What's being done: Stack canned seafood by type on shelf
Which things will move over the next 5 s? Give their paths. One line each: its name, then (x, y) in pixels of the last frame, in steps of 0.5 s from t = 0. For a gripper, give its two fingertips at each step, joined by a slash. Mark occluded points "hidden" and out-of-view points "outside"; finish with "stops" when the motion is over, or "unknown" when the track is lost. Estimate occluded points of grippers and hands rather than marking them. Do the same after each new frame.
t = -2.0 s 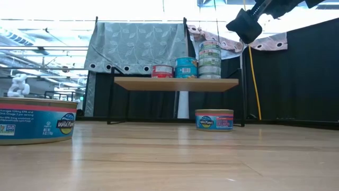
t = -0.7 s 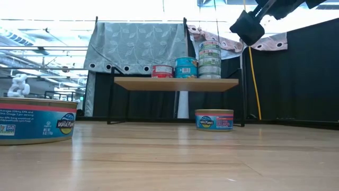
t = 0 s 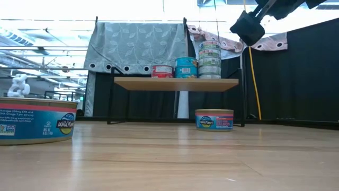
robot's left gripper: outside outside outside outside outside outside outside outside outside outside (27, 30)/(12, 25)
robot's right gripper: outside/(231, 29) outside/(231, 29) outside/(232, 29) outside/(232, 30) outside/(232, 30) outside/(237, 32) outside/(240, 33) outside/(240, 33) outside/(240, 33) outside/(240, 33) outside

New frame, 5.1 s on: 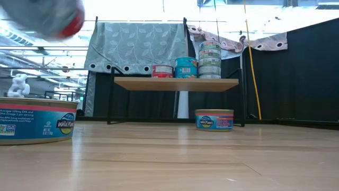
robot's left gripper: (49, 9)/(37, 1) outside outside outside outside outside outside outside outside outside outside

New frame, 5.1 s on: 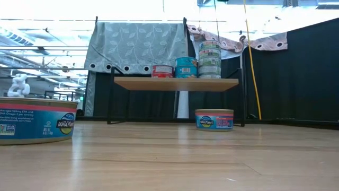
red seafood can: hidden hidden hidden hidden hidden hidden (167, 7) (158, 23) (157, 35) (159, 44) (161, 53)
robot's left gripper: outside outside outside outside outside outside outside/(159, 2) (155, 18)/(153, 23) (154, 31)/(152, 35) (158, 51)/(155, 55) (159, 54)/(156, 60)
robot's right gripper: outside outside outside outside outside outside outside (237, 9)/(237, 6) stops

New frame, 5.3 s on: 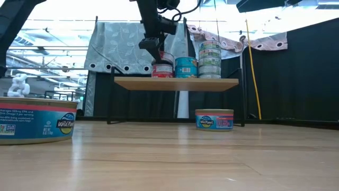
robot's left gripper: (162, 56)/(159, 61) (163, 56)/(161, 60) (167, 16)/(168, 11) outside (176, 12)/outside (197, 5)/outside (201, 17)/(206, 1) outside outside (210, 0)/outside (221, 16)/(221, 16)
robot's right gripper: (238, 11)/(236, 8) (238, 11)/(236, 8) (243, 16)/(236, 19) (278, 32)/(262, 50) (291, 60)/(270, 73) (313, 76)/(288, 82) (298, 77)/(296, 77) outside outside (338, 117)/(338, 117) outside

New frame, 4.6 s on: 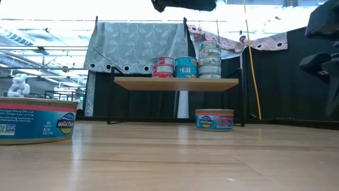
blue and pink salmon can: hidden hidden hidden hidden hidden (303, 110) (279, 111) (245, 111) (248, 111) (250, 111) (253, 111)
blue and pink salmon can: (215, 120) (215, 120) (215, 120) (215, 120) (215, 120) (215, 120) (211, 120) (206, 120) stops
robot's left gripper: (214, 8)/outside (221, 16)/(222, 15) (221, 17)/(221, 16) (221, 16)/(221, 15) (221, 17)/(222, 16) (224, 14)/(224, 13) outside (227, 13)/(227, 12) (217, 27)/(221, 22) (194, 47)/(199, 38) (187, 51)/(192, 46)
robot's right gripper: (335, 117)/(334, 117) outside outside outside outside outside outside (302, 48)/(301, 49) (294, 73)/(287, 74) (275, 69)/(267, 68) (248, 96)/(259, 92)

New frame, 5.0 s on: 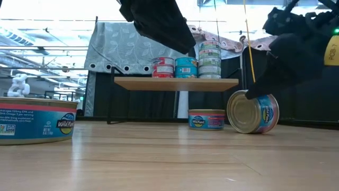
blue and pink salmon can: (253, 111) (249, 111) (246, 111) (245, 111) (248, 111) (252, 111) (256, 111) (272, 72) (259, 16) (255, 4) (254, 3)
robot's left gripper: (187, 51)/(192, 46) (187, 51)/(192, 46) (188, 51)/(193, 45) (190, 49)/(196, 42) (190, 49)/(195, 42) (190, 49)/(195, 42) (190, 48)/(196, 42) outside outside (232, 8)/outside (239, 4)/outside
robot's right gripper: (248, 96)/(259, 92) (253, 116)/(262, 107) (251, 114)/(259, 107) (254, 112)/(262, 104) (251, 100)/(260, 94) (235, 103)/(247, 98) (242, 108)/(247, 103) (266, 66)/(263, 69) outside outside outside

